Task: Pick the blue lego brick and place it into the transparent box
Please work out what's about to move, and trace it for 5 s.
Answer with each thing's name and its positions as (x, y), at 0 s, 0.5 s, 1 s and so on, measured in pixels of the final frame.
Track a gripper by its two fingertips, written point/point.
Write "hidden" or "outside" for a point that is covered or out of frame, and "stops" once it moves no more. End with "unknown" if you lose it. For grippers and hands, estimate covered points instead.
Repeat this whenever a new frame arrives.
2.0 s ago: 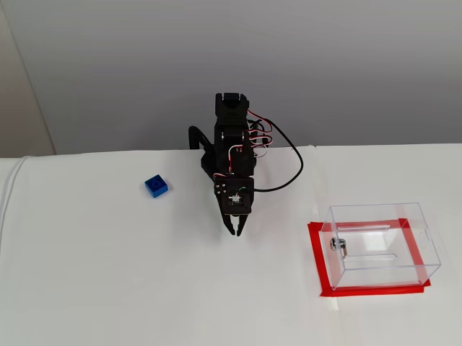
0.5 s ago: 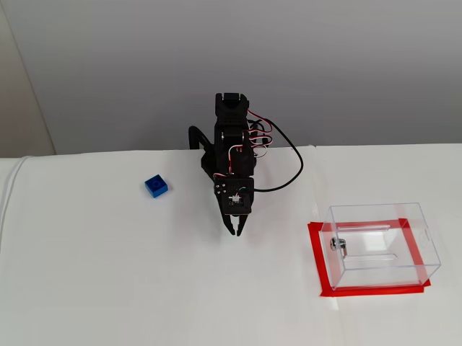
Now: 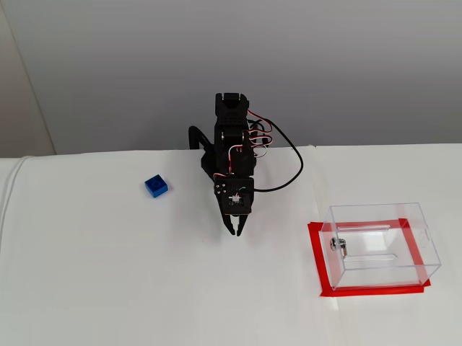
black robot gripper: (233, 234)/(238, 236) (233, 234)/(238, 236) (233, 234)/(238, 236) (233, 234)/(238, 236) (233, 234)/(238, 236) (233, 234)/(238, 236) (229, 234)/(234, 236) (235, 234)/(240, 235) (243, 232)/(248, 233) (245, 232)/(250, 233) (223, 233)/(229, 235)

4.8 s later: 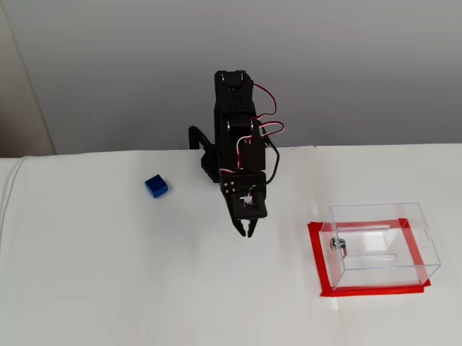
black robot gripper: (244, 236)/(249, 237) (193, 228)/(198, 231) (170, 216)/(174, 219) (155, 200)/(158, 203) (152, 185)/(154, 188) (148, 181)/(150, 184) (144, 176)/(146, 180) (149, 179)/(151, 187) (151, 180)/(155, 191) (150, 179)/(156, 192) (151, 180)/(158, 194)

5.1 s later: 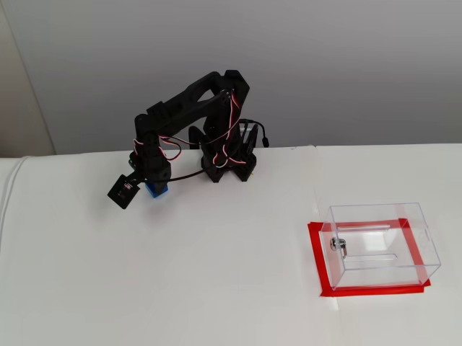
blue lego brick: (156, 186) (157, 188) (157, 190) (153, 192) (152, 198) (161, 205) (212, 212) (273, 218) (330, 222) (364, 214) (390, 216)
black robot gripper: (151, 180)/(159, 195) (153, 183)/(165, 197) (153, 185)/(165, 197) (148, 188)/(160, 199) (146, 193)/(160, 205) (153, 200)/(170, 213) (203, 211)/(222, 217) (263, 223)/(283, 220) (318, 231)/(339, 219) (355, 225)/(371, 209) (382, 228)/(395, 209)

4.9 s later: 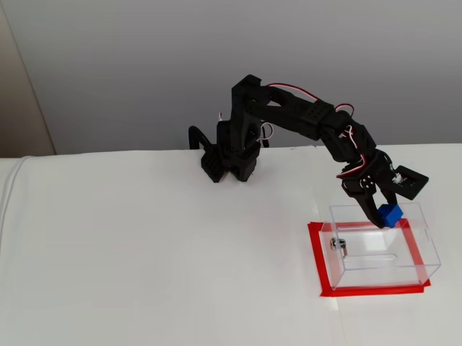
blue lego brick: (390, 216) (393, 220) (382, 240) (377, 250) stops
black robot gripper: (382, 228)/(395, 208) (385, 231)/(398, 212) (383, 235)/(399, 215) (383, 234)/(400, 215) (378, 219)/(388, 210) (338, 209)/(344, 207) (282, 206)/(289, 206) (254, 210)/(260, 210) (239, 226)/(245, 227) (234, 235)/(239, 236) (232, 234)/(237, 236)

